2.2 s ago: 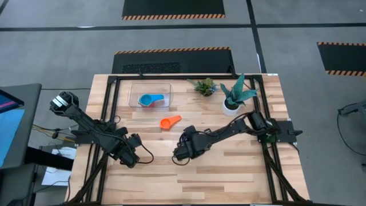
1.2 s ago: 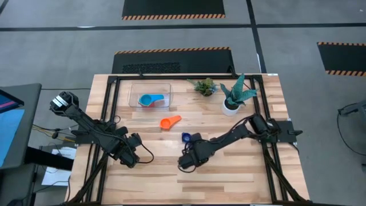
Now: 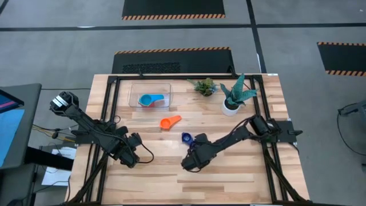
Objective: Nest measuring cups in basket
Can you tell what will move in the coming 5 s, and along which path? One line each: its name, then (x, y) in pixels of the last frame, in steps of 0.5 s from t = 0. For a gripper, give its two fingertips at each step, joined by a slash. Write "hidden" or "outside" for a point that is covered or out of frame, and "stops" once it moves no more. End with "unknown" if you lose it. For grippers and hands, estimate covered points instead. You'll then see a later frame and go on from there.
robot's right gripper: (208, 146)/(208, 145) (204, 142)/(204, 141) (203, 140)/(203, 140) (204, 142)/(205, 142) (209, 141)/(210, 141) (196, 132)/(197, 132) (191, 134)/(192, 134) (182, 137)/(183, 137) (181, 143)/(181, 143) (178, 136)/(179, 136) (179, 128)/(179, 128)

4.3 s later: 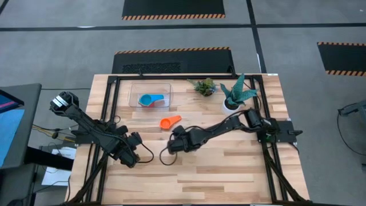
robot's left gripper: (135, 144)/(135, 144) (135, 144)/(135, 144) (135, 143)/(135, 143) (139, 138)/(139, 138) (159, 132)/(159, 132) (167, 123)/(168, 124) (168, 115)/(169, 122) (170, 109)/(171, 115) (165, 118)/(164, 124) (166, 124)/(165, 130) (166, 125)/(165, 131)
robot's right gripper: (180, 140)/(180, 140) (178, 129)/(179, 129) (175, 126)/(176, 126) (186, 124)/(187, 123) (214, 123)/(214, 122) (224, 124)/(225, 124) (221, 123)/(222, 123) (217, 120)/(218, 119) stops

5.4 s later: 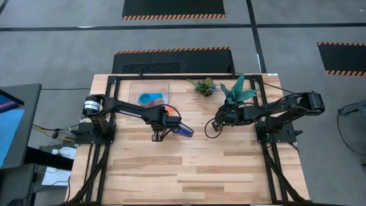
orange measuring cup: (166, 116) (162, 102) hidden hidden hidden hidden hidden hidden hidden (149, 97) (149, 97)
robot's left gripper: (160, 125)/(160, 126) (159, 113)/(159, 113) (144, 99)/(144, 99) (140, 101)/(140, 101) (143, 102)/(143, 103) (143, 102)/(142, 103) (143, 101)/(141, 104) (143, 102)/(144, 106) (169, 122)/(168, 127) (172, 126)/(170, 130) (176, 130)/(172, 133)

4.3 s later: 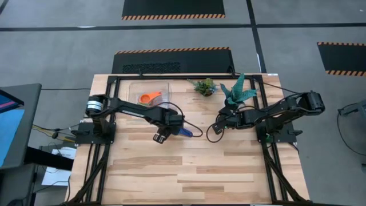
dark blue measuring cup: (181, 130) (181, 130) (181, 130) (172, 118) (160, 104) (151, 92) (151, 93) (151, 94) stops
robot's left gripper: (170, 126)/(168, 131) (174, 130)/(171, 133) (174, 129)/(171, 133) (169, 130)/(169, 130) (159, 104)/(159, 104) (146, 103)/(146, 103) (144, 101)/(144, 101) (144, 101)/(144, 102) (145, 101)/(145, 103) (136, 95)/(137, 100) (127, 116)/(129, 120)
robot's right gripper: (217, 121)/(218, 121) (219, 124)/(220, 124) (220, 125)/(221, 124) (220, 125)/(221, 124) (220, 125)/(221, 124) (220, 124)/(221, 124) (220, 125)/(221, 125) (220, 125)/(221, 125) (220, 125)/(221, 125) (220, 127)/(220, 126) (212, 134)/(213, 134)

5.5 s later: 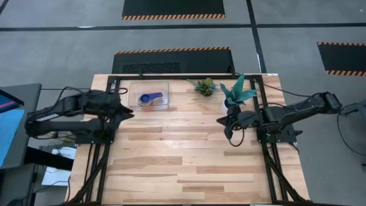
robot's left gripper: (133, 111)/(134, 115) (153, 106)/(155, 109) (157, 94)/(159, 97) (164, 88)/(166, 92) (162, 88)/(163, 90) (159, 93)/(159, 93) (160, 97)/(160, 97) (159, 100)/(159, 100) (159, 100)/(159, 100) (158, 98)/(158, 98) (157, 92)/(157, 92)

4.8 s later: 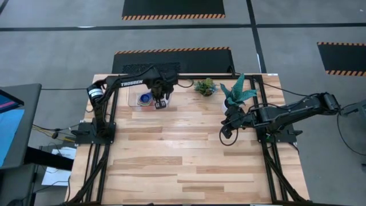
robot's left gripper: (158, 98)/(158, 98) (155, 91)/(155, 91) (144, 100)/(144, 100) (146, 109)/(146, 109) (144, 109)/(144, 109) (142, 108)/(142, 108) (145, 112)/(145, 112) (145, 116)/(145, 116) (143, 118)/(143, 118) stops
robot's right gripper: (220, 124)/(221, 123) (218, 127)/(219, 127) (223, 120)/(223, 119) (234, 117)/(234, 116) (234, 115)/(234, 114) (233, 115)/(233, 114) (229, 117)/(229, 116) stops

